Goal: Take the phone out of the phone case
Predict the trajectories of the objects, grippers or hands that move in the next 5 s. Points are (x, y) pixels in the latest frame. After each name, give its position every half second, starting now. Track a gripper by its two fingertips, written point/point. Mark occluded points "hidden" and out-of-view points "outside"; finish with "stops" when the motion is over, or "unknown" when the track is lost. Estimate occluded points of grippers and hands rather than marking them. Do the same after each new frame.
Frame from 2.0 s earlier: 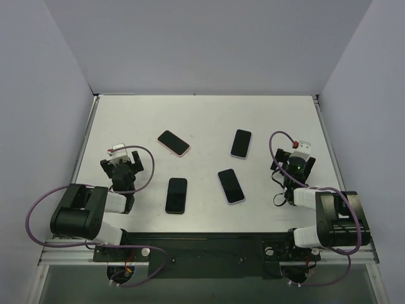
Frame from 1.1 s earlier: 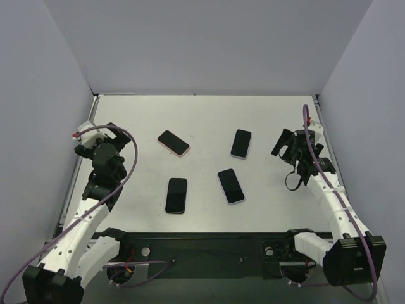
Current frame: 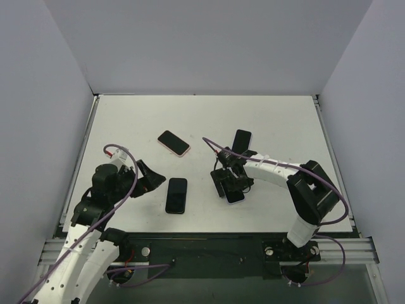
black phone: (231, 186) (229, 185) (227, 183) (221, 190) (216, 197) (208, 193) (201, 191) (201, 181) (196, 167) (198, 159) (198, 156)
lavender-blue phone case: (231, 186) (229, 185) (227, 183) (221, 190) (216, 197) (208, 193) (201, 191) (201, 181) (196, 167) (198, 159) (198, 156)
robot's left gripper: (150, 184)/(164, 178) (167, 196)/(180, 188) (186, 198)/(198, 188) (203, 191)/(216, 183) (213, 185)/(214, 184) (202, 175)/(203, 175) (203, 177)/(204, 177) (203, 161)/(203, 160) (197, 150)/(198, 149) (204, 149)/(204, 148) (204, 140)/(203, 139)
robot's right gripper: (223, 197)/(243, 189) (224, 195)/(239, 189) (223, 195)/(238, 192) (214, 199)/(228, 196) (211, 208)/(224, 203) (215, 203)/(231, 196) (214, 213)/(217, 208) (205, 203)/(205, 202) (198, 187)/(199, 187) (200, 192)/(201, 190) (201, 186)/(202, 181)

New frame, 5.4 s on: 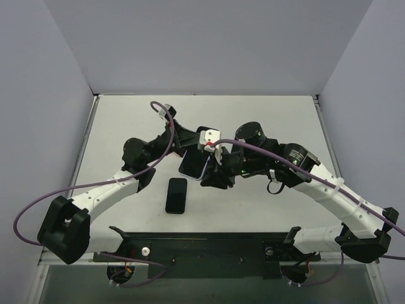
black phone: (199, 153) (192, 147) (192, 146) (193, 149) (195, 149) (194, 154) (188, 140) (189, 138) (193, 134) (199, 136) (199, 136)
lavender-blue phone case: (199, 153) (192, 147) (192, 146) (193, 149) (195, 149) (194, 154) (188, 140) (189, 138) (193, 134) (199, 136) (199, 136)
robot's left gripper: (210, 140)/(209, 138) (195, 136)/(194, 134) (193, 132)/(192, 131) (195, 135)/(194, 134) (199, 135)/(198, 134) (204, 140)/(203, 138) (196, 126)/(194, 124) (191, 123)/(190, 122) (191, 120)/(189, 119) (196, 124)/(194, 122) (197, 125)/(195, 123)
robot's right gripper: (201, 183)/(202, 177) (212, 173)/(223, 166) (204, 163)/(206, 161) (211, 174)/(215, 169) (203, 171)/(206, 169) (197, 182)/(198, 179) (196, 163)/(199, 159) (200, 168)/(210, 164) (196, 165)/(204, 159) (194, 161)/(203, 155) (194, 159)/(201, 155)

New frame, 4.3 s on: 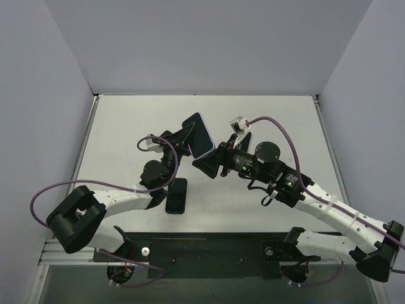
black phone: (199, 136) (199, 136) (198, 136) (192, 137) (186, 138) (182, 138) (183, 139) (183, 142) (180, 141) (178, 136) (178, 136)
lavender-blue phone case: (199, 136) (199, 136) (198, 136) (192, 137) (186, 138) (182, 138) (183, 139) (183, 142) (180, 141) (178, 136) (178, 136)
robot's left gripper: (196, 124)/(194, 122) (196, 124)/(195, 123) (195, 123)/(194, 122) (193, 124)/(192, 122) (184, 121)/(183, 119) (184, 123)/(184, 121) (186, 123)/(186, 122) (194, 127)/(193, 125) (190, 129)/(189, 127) (183, 120)/(182, 118) (183, 119)/(182, 118)
robot's right gripper: (193, 162)/(202, 156) (196, 159)/(204, 154) (194, 158)/(196, 157) (184, 158)/(187, 153) (218, 158)/(227, 153) (192, 170)/(199, 168) (186, 165)/(188, 165) (190, 172)/(192, 168) (197, 151)/(200, 148) (198, 169)/(202, 165) (184, 166)/(186, 164)

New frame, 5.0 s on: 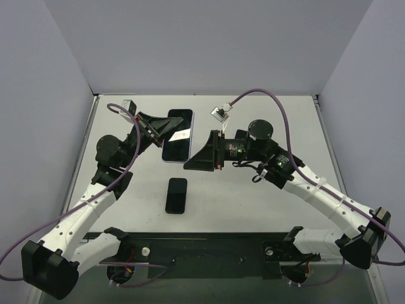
black phone: (178, 136) (178, 137) (183, 135) (185, 129) (187, 125) (189, 131) (186, 134) (185, 133) (187, 132) (192, 133) (201, 127)
lavender-blue phone case: (178, 136) (178, 137) (183, 135) (185, 129) (187, 125) (189, 131) (186, 134) (185, 133) (187, 132) (192, 133) (201, 127)
robot's left gripper: (183, 120)/(182, 118) (184, 121)/(183, 119) (191, 119)/(189, 117) (193, 114)/(192, 112) (193, 109)/(192, 107) (195, 111)/(194, 109) (189, 117)/(189, 116) (189, 117)/(189, 115) (191, 117)/(191, 115) (197, 118)/(197, 117) (175, 135)/(179, 129)
robot's right gripper: (184, 166)/(186, 164) (183, 165)/(183, 164) (186, 163)/(187, 160) (189, 159)/(190, 156) (194, 151)/(196, 149) (194, 156)/(201, 152) (213, 162)/(217, 162) (197, 148)/(199, 151) (194, 148)/(197, 151) (190, 150)/(190, 150) (203, 141)/(203, 143)

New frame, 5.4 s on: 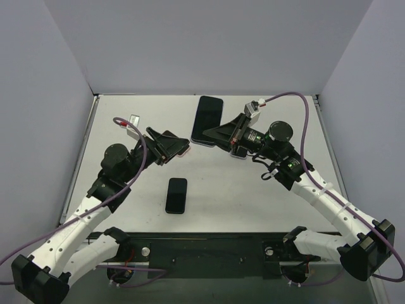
black phone: (208, 121) (208, 121) (208, 122) (209, 122) (220, 127) (281, 151) (300, 176) (299, 178) (299, 178) hidden (299, 178)
lavender-blue phone case: (208, 121) (208, 122) (208, 122) (208, 122) (190, 126) (116, 142) (109, 165) (114, 172) stops
robot's left gripper: (183, 145)/(188, 140) (189, 146)/(191, 141) (190, 144)/(191, 140) (194, 143)/(196, 139) (182, 130)/(182, 130) (108, 155)/(108, 155) (105, 174)/(105, 174) (98, 190)/(105, 172) (158, 155)/(173, 147) (187, 163)/(201, 161) (183, 164)/(198, 162)
robot's right gripper: (204, 132)/(204, 134) (205, 132)/(205, 134) (205, 132)/(205, 134) (204, 132)/(204, 134) (205, 139)/(205, 141) (278, 163)/(280, 165) (293, 180)/(294, 182) (295, 174)/(306, 189) (244, 133)/(265, 140) (234, 145)/(253, 148) (233, 144)/(252, 147)

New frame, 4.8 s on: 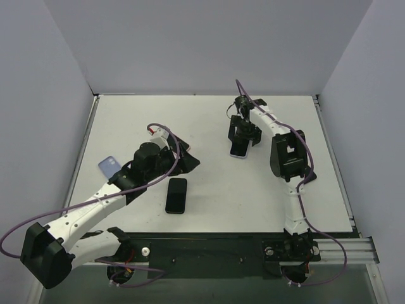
phone in pale lilac case: (240, 144) (232, 141) (234, 141) (224, 151) (212, 162) (201, 162) (201, 164) (200, 173) (197, 163) (189, 152) (187, 142)
robot's left gripper: (184, 164)/(199, 161) (181, 163)/(196, 161) (181, 163)/(196, 161) (188, 160)/(196, 151) (211, 154)/(212, 151) (201, 148)/(201, 148) (204, 150)/(204, 150) (208, 159)/(207, 158) (209, 148)/(207, 147) (182, 131)/(181, 131) (184, 128)/(183, 127)
robot's right gripper: (233, 144)/(252, 146) (228, 144)/(247, 148) (231, 145)/(234, 146) (223, 159)/(225, 159) (203, 169)/(204, 169) (209, 182)/(215, 180) (209, 189)/(209, 188) (204, 205)/(205, 200) (206, 189)/(208, 184) (207, 183)/(221, 174) (189, 172)/(197, 167)

